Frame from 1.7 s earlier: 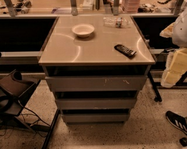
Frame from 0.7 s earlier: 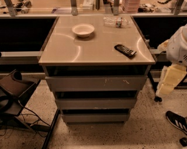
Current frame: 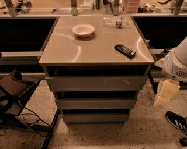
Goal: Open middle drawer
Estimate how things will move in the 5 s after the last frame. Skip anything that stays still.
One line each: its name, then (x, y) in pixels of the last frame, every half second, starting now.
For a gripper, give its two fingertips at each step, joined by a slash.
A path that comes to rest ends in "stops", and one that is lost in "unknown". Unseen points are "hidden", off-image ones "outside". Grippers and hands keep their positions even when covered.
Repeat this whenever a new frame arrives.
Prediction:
robot gripper: (155, 64)/(157, 107) (155, 65)/(156, 108) (142, 77)/(143, 117) (119, 93)/(117, 128) (112, 98)/(107, 130) (112, 97)/(104, 128) (111, 97)/(102, 127) (112, 93)/(101, 123) (113, 94)/(101, 122) (113, 92)/(101, 120) (112, 92)/(100, 119)

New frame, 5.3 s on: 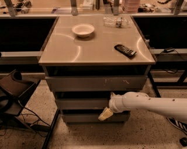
robot gripper: (112, 93)/(100, 119) (108, 96)/(98, 120) (107, 96)/(96, 119) (106, 95)/(96, 117) (107, 91)/(96, 113) (106, 91)/(95, 112) (104, 91)/(91, 110) (103, 92)/(91, 111) (102, 93)/(89, 116) (101, 94)/(90, 112) (100, 95)/(91, 108)

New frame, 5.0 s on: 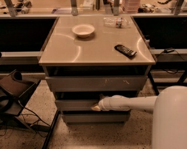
gray drawer: (96, 102) (96, 102) (96, 103) (96, 104) (96, 104) (96, 105) (96, 106) (96, 108) (96, 108) (96, 109) (96, 110)
robot gripper: (100, 95)/(91, 108) (98, 98)/(92, 106) (97, 100)/(93, 108) (96, 101)/(92, 108) (95, 102)/(92, 108) (95, 104)/(92, 110) (95, 106)/(92, 111) (95, 110)/(92, 116) (95, 111)/(92, 117) (95, 112)/(92, 119) (95, 116)/(91, 122)

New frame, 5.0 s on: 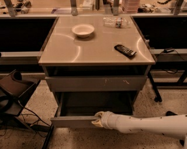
gray drawer: (96, 110) (96, 111) (96, 113) (96, 114) (97, 114) (97, 115) (97, 116) (97, 118) stops
robot gripper: (95, 116)/(91, 122) (95, 117)/(92, 124) (95, 120)/(91, 126) (95, 121)/(91, 128) (96, 124)/(92, 131) (95, 125)/(91, 133) (94, 127)/(89, 134) (94, 129)/(89, 137) (93, 130)/(88, 139) (92, 131)/(88, 140) (96, 126)/(90, 144)

